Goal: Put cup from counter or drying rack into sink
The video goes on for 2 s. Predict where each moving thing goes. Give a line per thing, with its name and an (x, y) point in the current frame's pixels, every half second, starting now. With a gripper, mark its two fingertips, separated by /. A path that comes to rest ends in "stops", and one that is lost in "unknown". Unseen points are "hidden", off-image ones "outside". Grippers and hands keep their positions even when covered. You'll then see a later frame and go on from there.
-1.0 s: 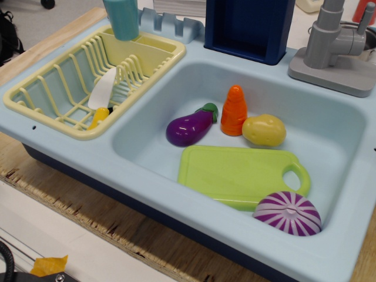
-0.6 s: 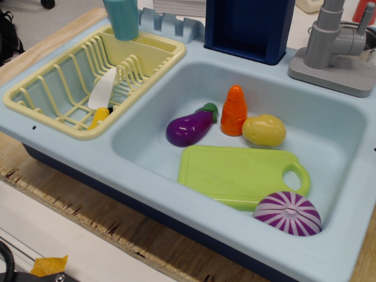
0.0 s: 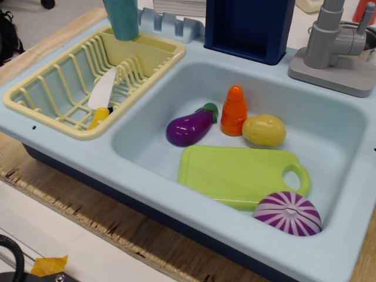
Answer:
teal plastic cup: (122, 14) (121, 12) (116, 12) (121, 20) (148, 23)
black robot gripper: outside (144, 14)/(112, 0) (147, 32)/(109, 13) (136, 38)/(119, 28) (165, 42)/(147, 32)

